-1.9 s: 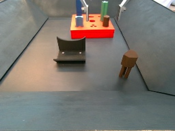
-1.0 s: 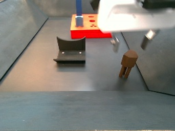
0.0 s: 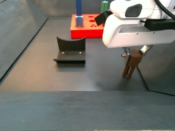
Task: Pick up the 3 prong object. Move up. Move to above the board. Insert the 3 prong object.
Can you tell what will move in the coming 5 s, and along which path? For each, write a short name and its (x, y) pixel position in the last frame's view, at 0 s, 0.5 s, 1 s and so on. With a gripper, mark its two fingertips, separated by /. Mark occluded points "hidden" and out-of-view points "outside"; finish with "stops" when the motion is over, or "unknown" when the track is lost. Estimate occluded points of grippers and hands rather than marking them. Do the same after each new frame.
brown three-prong object: (132, 63) (131, 61) (131, 57) (131, 49) (130, 41) (128, 25) (122, 7) hidden hidden hidden hidden
gripper: (124, 63)/(138, 61) (124, 61)/(134, 60) (125, 61)/(135, 60) (126, 53)/(137, 52) (125, 43)/(137, 42) (119, 26)/(133, 24) (118, 4)/(132, 3) outside outside outside outside

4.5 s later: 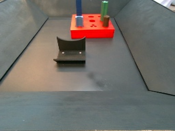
brown three-prong object: hidden hidden hidden hidden (98, 1) (98, 1) (100, 2) (100, 6) (100, 10) (99, 13) (97, 14)
gripper: outside outside outside outside outside outside outside (96, 1)/(102, 2) (97, 6)/(101, 7) (96, 8)/(99, 10) (96, 10)/(96, 11)

